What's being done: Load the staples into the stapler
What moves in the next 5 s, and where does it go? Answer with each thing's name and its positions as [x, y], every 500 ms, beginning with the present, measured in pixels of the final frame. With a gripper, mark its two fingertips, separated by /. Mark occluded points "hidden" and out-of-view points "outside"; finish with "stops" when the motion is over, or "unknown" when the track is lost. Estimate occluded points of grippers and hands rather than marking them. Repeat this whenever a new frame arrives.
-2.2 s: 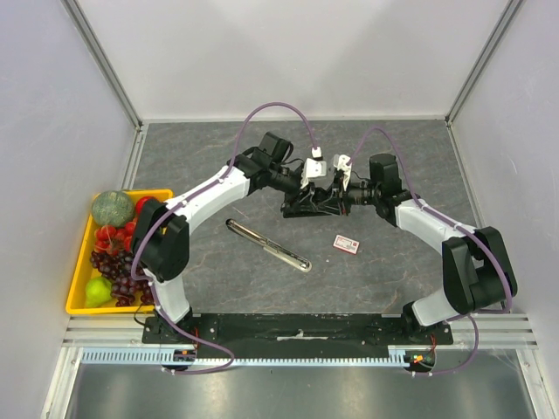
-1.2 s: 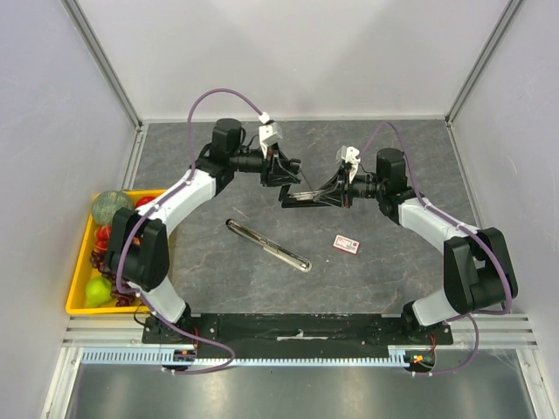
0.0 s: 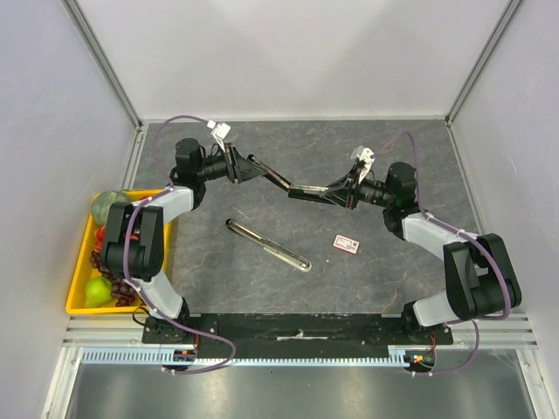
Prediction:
black stapler: [292, 182] [286, 194] [285, 193] [283, 190] [282, 190] [282, 191] [282, 194] [285, 200] stops
robot's left gripper: [261, 168]/[265, 170] [256, 183]/[261, 182] [241, 179]/[248, 177] [241, 166]/[248, 165] [260, 160]/[268, 161] [261, 174]/[270, 174] [263, 177]/[272, 177] [262, 179]/[271, 179] [263, 172]/[273, 173] [281, 169]/[291, 178] [304, 184]/[313, 206]
robot's right gripper: [322, 191]/[323, 189] [313, 201]/[314, 199] [316, 198]/[317, 196] [305, 194]/[306, 191] [308, 199]/[310, 196] [308, 199]/[309, 196] [307, 199]/[309, 197] [313, 216]/[315, 210] [314, 222]/[319, 209] [352, 225]/[359, 210] [365, 236]/[372, 221]

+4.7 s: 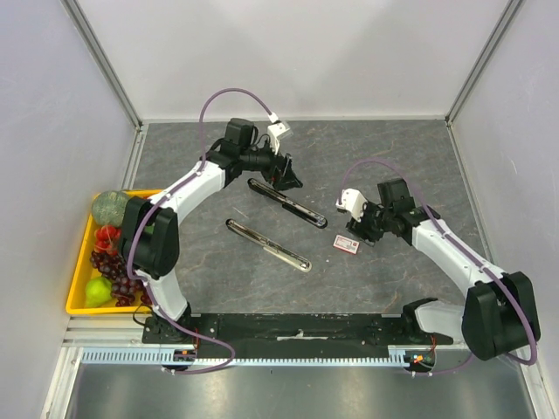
robot's left gripper: [291, 169]/[302, 184] [328, 196]/[332, 223] [344, 220]/[340, 247] [344, 225]/[339, 250] [324, 199]/[329, 224] [258, 167]/[276, 181] [244, 171]/[264, 182] [245, 173]/[265, 183] [251, 174]/[270, 182] [299, 189]/[314, 199] [323, 201]/[336, 207]
robot's right gripper: [355, 236]/[361, 221] [386, 224]/[397, 211] [420, 219]/[436, 210] [414, 227]/[427, 216] [395, 241]/[405, 225] [353, 236]/[361, 220] [345, 246]/[352, 229] [344, 252]/[350, 235] [347, 245]/[349, 235] [350, 223]/[354, 212] [348, 218]/[352, 207]

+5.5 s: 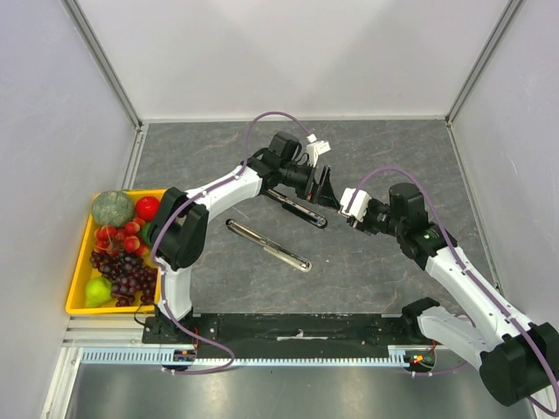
robot's left gripper: [326, 202]/[339, 207] [327, 201]/[339, 206] [324, 198]/[337, 203] [326, 200]/[339, 205] [327, 200]/[340, 205] [328, 201]/[340, 206] [331, 203]/[342, 208] [333, 206]/[342, 210] [338, 212]/[346, 215] [347, 226]/[355, 227] [353, 236]/[361, 236]
robot's right gripper: [348, 216]/[352, 205] [348, 216]/[353, 205] [348, 217]/[353, 205] [348, 217]/[352, 206] [348, 217]/[353, 206] [348, 217]/[353, 206] [349, 218]/[353, 207] [349, 220]/[354, 208] [353, 224]/[358, 213] [362, 236]/[366, 225] [367, 244]/[371, 233]

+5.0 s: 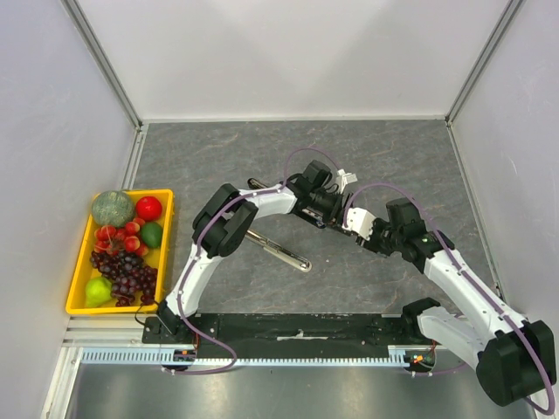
robot's left gripper: [352, 236]/[361, 236] [354, 240]/[362, 240] [356, 240]/[364, 240] [358, 242]/[366, 242] [360, 245]/[365, 245] [360, 247]/[365, 247] [359, 249]/[364, 249] [357, 249]/[364, 250] [356, 248]/[366, 249] [355, 251]/[363, 251] [352, 242]/[360, 242]
robot's right gripper: [367, 244]/[371, 233] [367, 247]/[371, 237] [366, 246]/[370, 236] [365, 247]/[369, 236] [366, 249]/[369, 239] [366, 249]/[369, 239] [365, 251]/[369, 241] [365, 252]/[369, 242] [371, 251]/[374, 240] [378, 252]/[381, 241] [377, 245]/[382, 227]

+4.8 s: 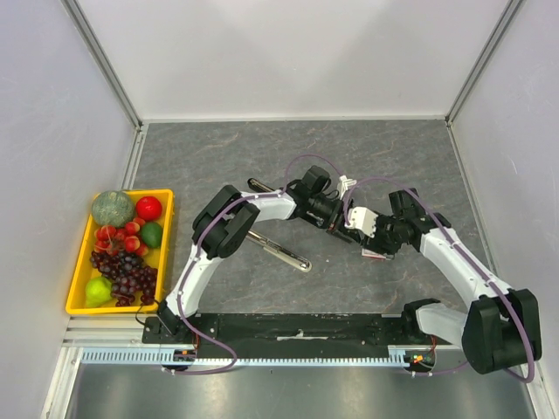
robot's left gripper: [353, 243]/[361, 243] [360, 235]/[368, 239] [362, 227]/[368, 248] [357, 231]/[359, 253] [365, 237]/[367, 258] [365, 237]/[370, 257] [370, 236]/[373, 258] [372, 237]/[373, 257] [374, 244]/[373, 256] [374, 247]/[374, 259] [372, 251]/[372, 263]
robot's right gripper: [375, 250]/[379, 233] [392, 241]/[400, 227] [397, 245]/[407, 231] [394, 258]/[398, 238] [392, 268]/[394, 248] [394, 263]/[396, 243] stops

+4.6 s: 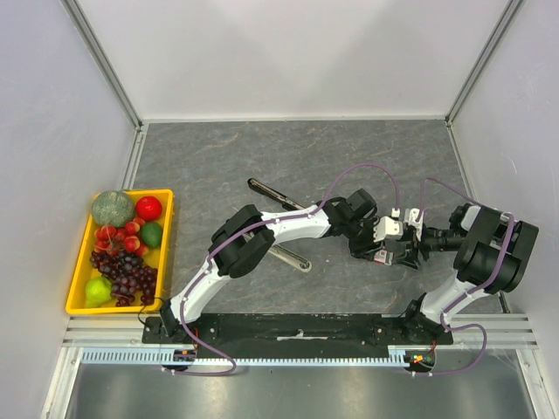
red and white staple box: [378, 255] [379, 254] [380, 253] [382, 255] [384, 257] stops
robot's left gripper: [373, 249]/[373, 261] [372, 251]/[373, 263] [374, 248]/[376, 259] [379, 248]/[381, 260] [378, 252]/[381, 263] [382, 250]/[385, 260] [383, 254]/[384, 264] stops
robot's right gripper: [392, 259]/[396, 240] [393, 262]/[396, 242] [397, 260]/[401, 241] [403, 264]/[406, 247] [401, 265]/[405, 247] [401, 266]/[405, 247] [400, 268]/[403, 250] [397, 273]/[400, 254] [396, 273]/[397, 257] stops

